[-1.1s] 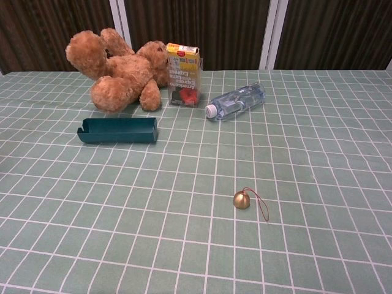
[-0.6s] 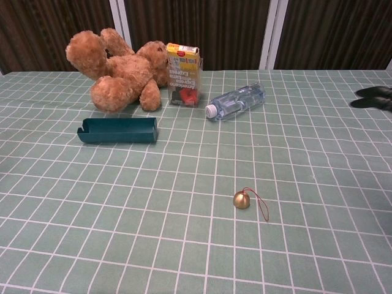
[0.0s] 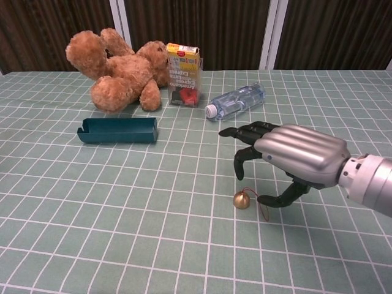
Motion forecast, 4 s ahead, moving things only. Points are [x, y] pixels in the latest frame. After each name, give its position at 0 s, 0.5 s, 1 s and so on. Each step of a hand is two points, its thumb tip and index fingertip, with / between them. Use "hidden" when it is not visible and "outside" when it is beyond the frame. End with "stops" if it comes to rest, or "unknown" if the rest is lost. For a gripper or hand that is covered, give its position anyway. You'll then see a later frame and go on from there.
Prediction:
small brass bell with red cord: [242, 200] [242, 200] [242, 200] [247, 193] [257, 176] [238, 180] [239, 192] [242, 197] [238, 197]
five-fingered robot hand: [258, 199]/[240, 178] [248, 193]/[239, 184] [245, 194]/[242, 190] [248, 187]/[246, 184] [254, 168]/[252, 167] [239, 171]/[237, 170] [239, 183]/[237, 183] [244, 189]/[241, 188] [266, 178]/[230, 137]

